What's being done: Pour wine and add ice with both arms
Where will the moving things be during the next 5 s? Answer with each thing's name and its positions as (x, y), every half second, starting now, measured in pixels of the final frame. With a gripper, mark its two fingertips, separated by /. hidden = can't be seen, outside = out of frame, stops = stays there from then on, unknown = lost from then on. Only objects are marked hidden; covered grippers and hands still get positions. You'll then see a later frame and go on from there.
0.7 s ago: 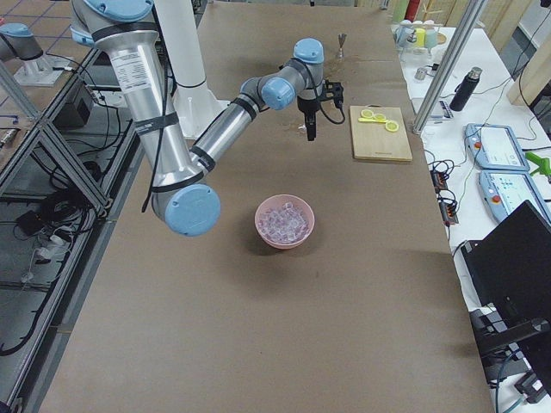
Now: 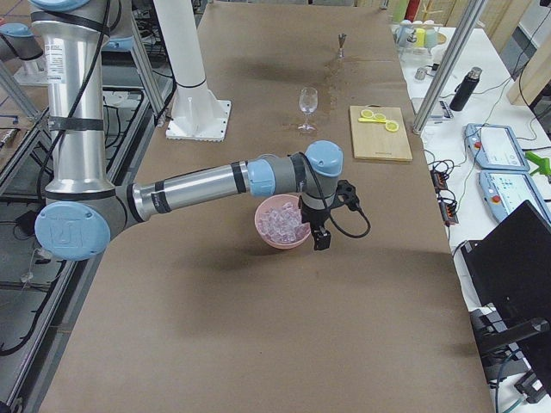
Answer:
robot's left gripper: (310, 2)/(310, 8) (306, 0)/(304, 7) outside/(298, 5) outside/(294, 6) outside/(295, 4) outside/(295, 5) outside/(299, 4) stops
robot's right gripper: (306, 217)/(318, 241) (301, 241)/(313, 267) (299, 244)/(311, 271) (302, 243)/(313, 269) (304, 240)/(315, 267) (303, 241)/(314, 268) (303, 242)/(314, 269) (302, 242)/(313, 269) (302, 245)/(313, 271) stops

